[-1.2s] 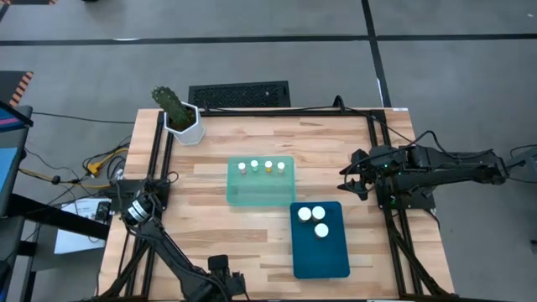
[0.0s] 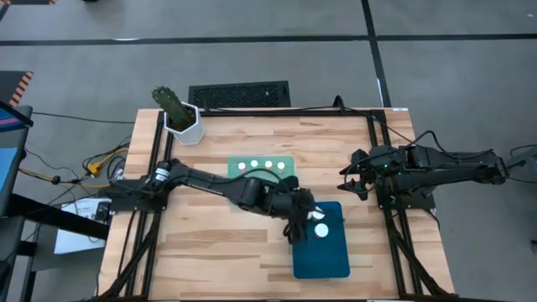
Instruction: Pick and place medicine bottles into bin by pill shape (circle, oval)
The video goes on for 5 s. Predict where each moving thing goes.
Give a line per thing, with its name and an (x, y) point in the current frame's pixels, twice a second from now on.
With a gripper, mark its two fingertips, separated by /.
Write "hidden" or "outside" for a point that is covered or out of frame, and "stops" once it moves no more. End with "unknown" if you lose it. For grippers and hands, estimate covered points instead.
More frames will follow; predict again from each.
white-capped medicine bottle: (312, 216) hidden hidden hidden hidden hidden hidden hidden (305, 232) stops
robot's left gripper: (307, 207)/(309, 221) (312, 221)/(314, 235) (309, 229)/(310, 242) (311, 229)/(312, 242) (311, 227)/(312, 239) (311, 225)/(312, 239) (309, 221)/(311, 236) (307, 205)/(310, 222) (298, 186)/(301, 205) (226, 152)/(230, 171) (197, 168)/(195, 181)
robot's right gripper: (337, 188)/(339, 174) (338, 188)/(340, 175) (338, 188)/(340, 174) (338, 188)/(340, 174) (338, 188)/(341, 174) (338, 188)/(341, 174) (338, 188)/(340, 174) (351, 172)/(349, 155) (381, 165)/(376, 145) (379, 163)/(374, 145) (352, 159)/(352, 143)

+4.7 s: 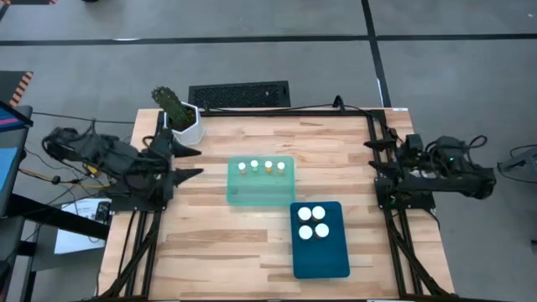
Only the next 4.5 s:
robot's left gripper: (205, 154)/(207, 170) (200, 177)/(197, 190) (207, 195)/(201, 207) stops
robot's right gripper: (368, 162)/(365, 144) (347, 162)/(346, 147) (338, 170)/(338, 155) (334, 176)/(335, 161) stops

